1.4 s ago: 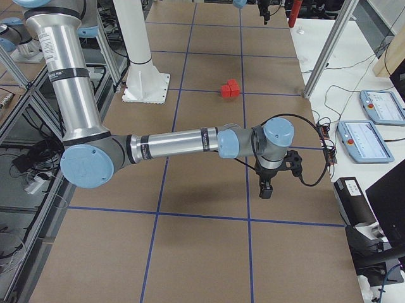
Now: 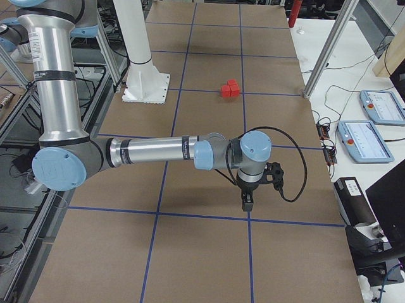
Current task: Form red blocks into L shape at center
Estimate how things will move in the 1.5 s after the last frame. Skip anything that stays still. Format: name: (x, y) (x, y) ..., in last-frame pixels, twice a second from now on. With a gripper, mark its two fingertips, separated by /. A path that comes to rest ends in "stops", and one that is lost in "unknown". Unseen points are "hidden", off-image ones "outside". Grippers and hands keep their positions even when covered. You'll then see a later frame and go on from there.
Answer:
robot's right gripper: (243, 185)/(245, 207) (242, 185)/(243, 207) (241, 170)/(242, 191) (233, 173)/(233, 194)

